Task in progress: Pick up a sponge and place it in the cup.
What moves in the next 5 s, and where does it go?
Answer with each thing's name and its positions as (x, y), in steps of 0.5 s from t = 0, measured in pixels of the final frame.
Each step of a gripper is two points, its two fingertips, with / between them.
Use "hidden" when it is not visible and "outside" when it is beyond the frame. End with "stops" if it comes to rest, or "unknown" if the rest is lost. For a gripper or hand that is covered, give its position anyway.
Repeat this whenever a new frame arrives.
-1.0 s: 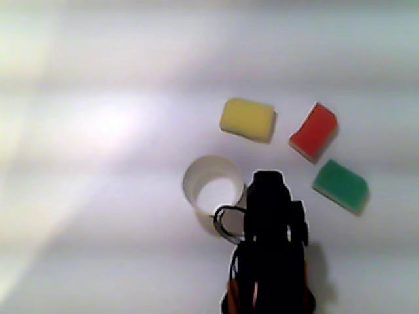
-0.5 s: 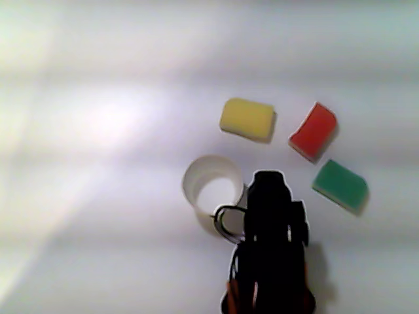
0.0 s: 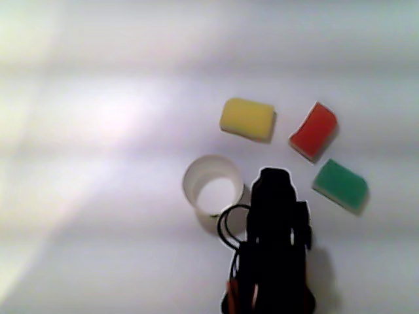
red sponge: (314, 132) (314, 132) (314, 132) hidden (314, 132) (314, 132) hidden (314, 132) hidden (310, 132) (299, 121)
black robot gripper: (271, 191)/(275, 191) (276, 201)/(280, 201) (299, 161)/(304, 162) (312, 127)/(321, 130) (307, 123)/(325, 130) (301, 124)/(326, 136) (301, 124)/(330, 139) (301, 124)/(333, 144) (299, 124)/(330, 143) (297, 125)/(321, 137) (290, 112)/(306, 127)

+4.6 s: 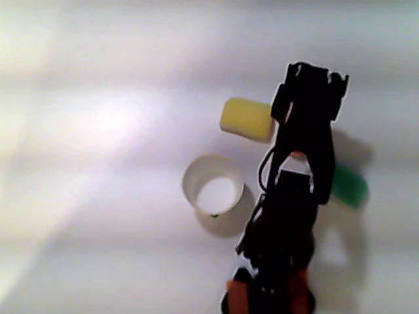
red sponge: (310, 132) (296, 118) (283, 104) (237, 134) (201, 160) (208, 174) (214, 188) stops
black robot gripper: (297, 125)/(319, 135) (288, 109)/(303, 125) (278, 94)/(287, 114) (232, 123)/(242, 144) (199, 147)/(208, 167) (214, 147)/(222, 160) (229, 147)/(236, 154) (264, 110)/(267, 115) (272, 112)/(275, 116) (272, 125)/(275, 130) (272, 145)/(275, 148)

